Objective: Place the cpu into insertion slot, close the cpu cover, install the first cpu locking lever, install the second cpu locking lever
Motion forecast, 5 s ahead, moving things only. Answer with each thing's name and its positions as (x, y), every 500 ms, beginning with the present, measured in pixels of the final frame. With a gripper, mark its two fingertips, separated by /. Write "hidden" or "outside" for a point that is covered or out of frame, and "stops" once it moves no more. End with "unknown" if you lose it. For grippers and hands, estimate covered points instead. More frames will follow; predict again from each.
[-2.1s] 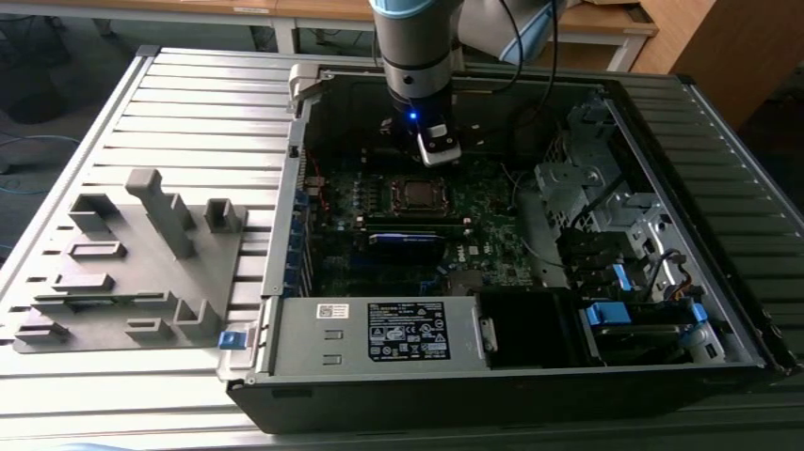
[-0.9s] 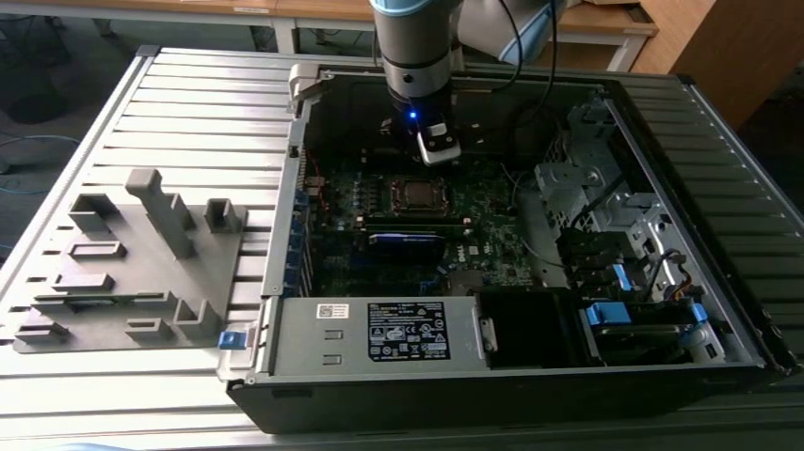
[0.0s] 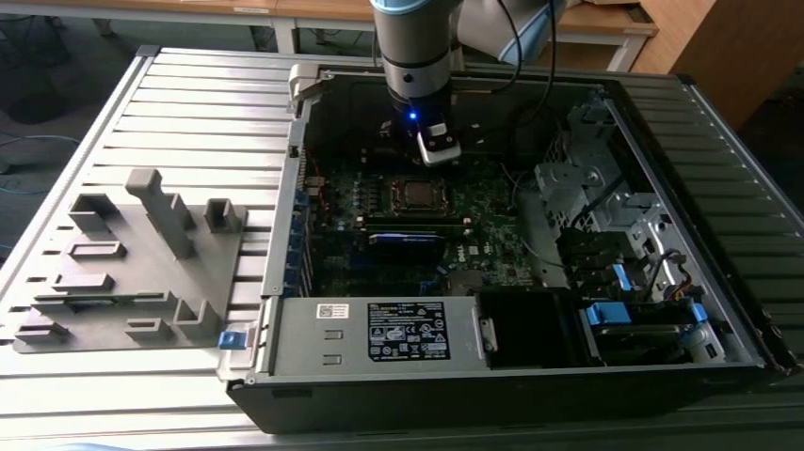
gripper: (431, 170)/(430, 170) (431, 171)/(430, 171) (431, 171)/(430, 171) (431, 171)/(430, 171) (430, 167)/(430, 167) (430, 166)/(430, 166) (431, 162)/(430, 162) (431, 156)/(431, 156) stops

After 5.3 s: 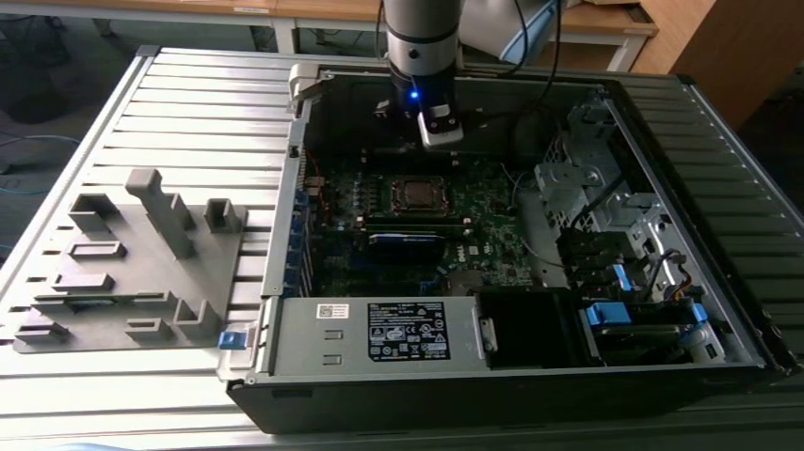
gripper: (424, 156)/(423, 156) (416, 157)/(416, 157) (416, 157)/(416, 157) (416, 157)/(415, 157) (415, 159)/(414, 159) (415, 162)/(414, 162) (415, 165)/(415, 165) (415, 170)/(415, 170) (417, 172)/(416, 172) (422, 172)/(422, 172) (426, 173)/(426, 173)

